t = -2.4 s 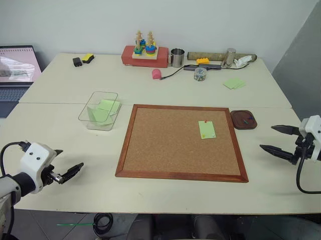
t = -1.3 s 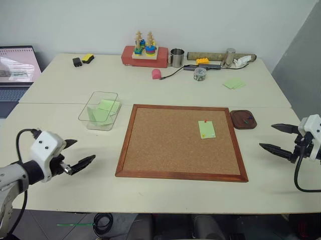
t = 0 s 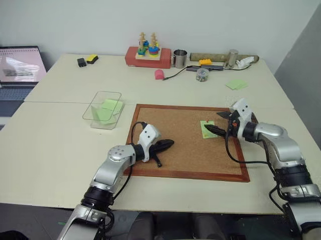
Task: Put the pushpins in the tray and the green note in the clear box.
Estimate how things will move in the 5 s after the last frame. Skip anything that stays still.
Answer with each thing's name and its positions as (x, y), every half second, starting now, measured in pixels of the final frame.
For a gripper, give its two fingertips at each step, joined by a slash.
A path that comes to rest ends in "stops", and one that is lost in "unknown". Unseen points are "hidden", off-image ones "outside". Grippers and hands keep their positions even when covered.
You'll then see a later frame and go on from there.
red pushpin: (208, 121) (207, 121) (207, 121) (207, 121) (206, 115) (226, 109) (236, 108) (243, 108) (246, 110) hidden hidden
right gripper: (216, 113)/(204, 125) (211, 114)/(203, 122) (207, 118)/(204, 121) (207, 119)/(205, 121) (206, 114)/(205, 115) (226, 107)/(224, 109) (236, 106)/(235, 107) (243, 106)/(242, 107) (246, 108)/(243, 111) (247, 107)/(239, 114) (237, 124)/(230, 133)

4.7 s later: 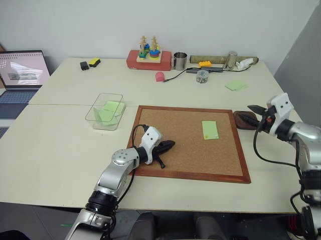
white pushpin: (216, 136) (216, 136) (216, 136) (215, 134) (214, 131) (223, 123) (240, 111) hidden hidden hidden (243, 121)
right gripper: (247, 106)/(238, 115) (233, 126)/(225, 134) (221, 129)/(214, 137) (215, 130)/(212, 135) (214, 130)/(212, 131) (223, 122)/(222, 123) (241, 110)/(239, 112) (244, 112)/(238, 117) (235, 109)/(225, 121) (221, 121)/(215, 129) (207, 133)/(205, 137)

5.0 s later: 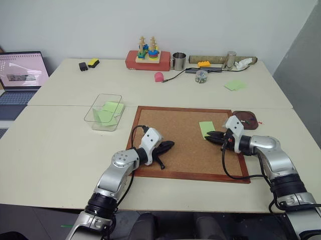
green note: (208, 130) (207, 125) (205, 118) (197, 114) (190, 113) (186, 117) (185, 121) (181, 124) (179, 128) (178, 128) (136, 98)
yellow pushpin: (206, 136) (205, 131) (203, 125) (197, 122) (190, 124) (194, 120) (205, 110) (227, 108) (236, 115) (238, 113) hidden
left gripper: (174, 142)/(175, 143) (171, 137)/(174, 139) (169, 132)/(173, 134) (174, 119)/(179, 120) (185, 113)/(188, 113) (186, 114)/(189, 114) (185, 119)/(187, 119) (182, 121)/(184, 122) (180, 125)/(182, 125) (179, 125)/(181, 125) (136, 96)/(139, 96)
right gripper: (207, 133)/(205, 137) (205, 129)/(203, 132) (204, 124)/(202, 127) (197, 121)/(196, 124) (190, 122)/(189, 126) (194, 118)/(193, 122) (205, 108)/(205, 113) (227, 107)/(226, 110) (236, 113)/(235, 116) (240, 110)/(234, 116) (221, 91)/(215, 106)

